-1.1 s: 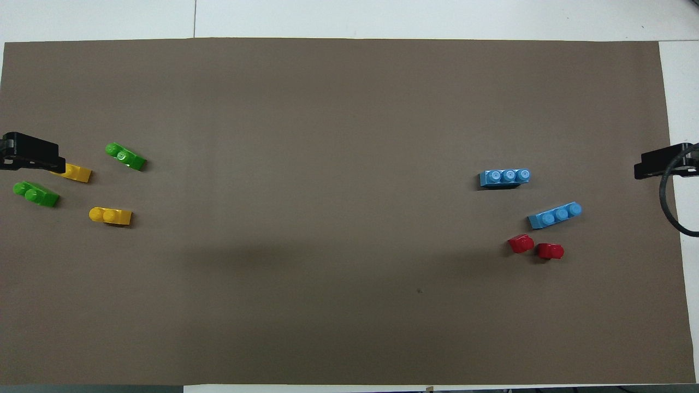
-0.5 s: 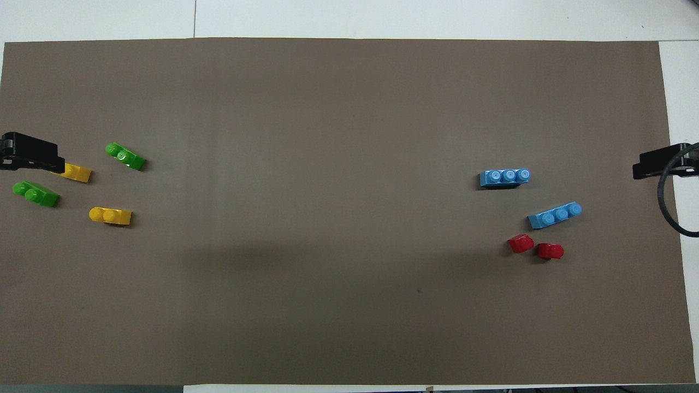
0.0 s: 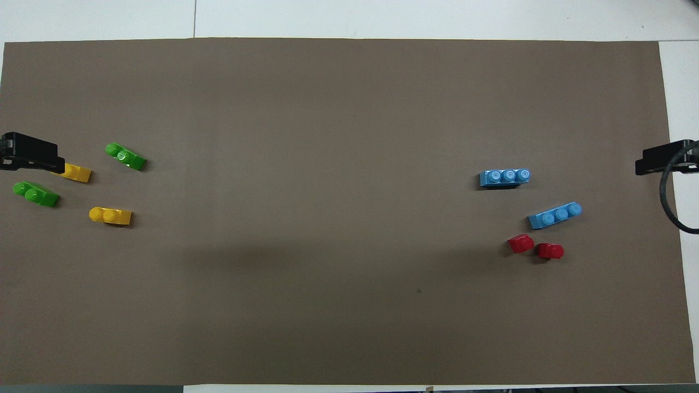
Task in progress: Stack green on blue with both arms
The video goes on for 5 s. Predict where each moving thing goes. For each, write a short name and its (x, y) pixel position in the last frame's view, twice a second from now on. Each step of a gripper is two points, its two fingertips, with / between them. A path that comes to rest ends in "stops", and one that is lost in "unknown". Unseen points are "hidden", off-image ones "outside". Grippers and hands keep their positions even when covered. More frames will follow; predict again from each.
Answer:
long blue brick: (505, 178) (505, 178) (505, 178) (505, 178) (505, 178) (505, 178) (505, 178) (505, 178) (502, 171) (467, 154) (394, 152)
robot's left gripper: (56, 165)/outside (58, 165)/outside (50, 173)/outside (66, 174)/(20, 207) (87, 147)/(63, 186) (106, 135)/(84, 172) (113, 124)/(95, 160) (115, 123)/(97, 158) (119, 126)/(100, 159) (123, 134)/(108, 160) (116, 140)/(109, 152)
robot's right gripper: outside/(641, 168) (675, 175)/(619, 161) (592, 183)/(572, 139) (567, 185)/(560, 141) (549, 195)/(542, 155) (537, 195)/(531, 156) (524, 197)/(520, 159) (519, 192)/(518, 168) (515, 184)/(515, 170) (495, 156)/(494, 141) (389, 158)/(390, 142)

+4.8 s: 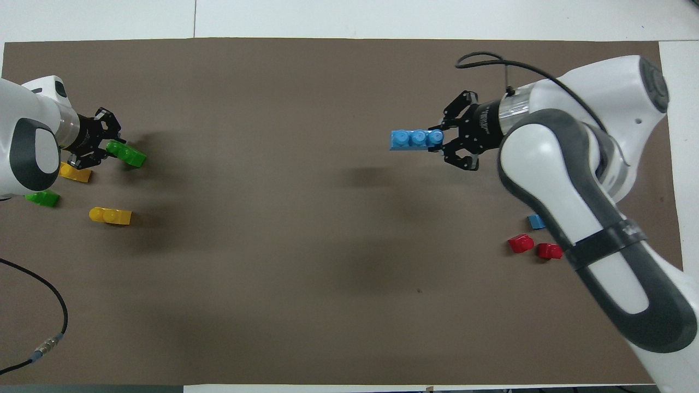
long blue brick: (416, 140) (356, 173) (321, 196) (321, 202) (321, 204) stops
green brick: (127, 154) (118, 155) (142, 162) (205, 176) (260, 188) (305, 200) (311, 205) stops
robot's left gripper: (119, 140)/(112, 152) (106, 139)/(100, 152) (127, 149)/(122, 165) (193, 165)/(191, 181) (271, 180)/(271, 196) (295, 192)/(295, 207) (301, 196)/(300, 210) (300, 192)/(299, 212) (263, 166)/(261, 208) (200, 147)/(191, 191) (154, 147)/(123, 180)
robot's right gripper: (431, 149)/(430, 132) (350, 185)/(351, 169) (335, 206)/(336, 192) (334, 211)/(336, 197) (336, 211)/(337, 197) (336, 212)/(337, 198) (337, 212)/(338, 198) (342, 216)/(343, 199) (365, 222)/(365, 185) (474, 202)/(458, 165) (594, 178)/(554, 150)

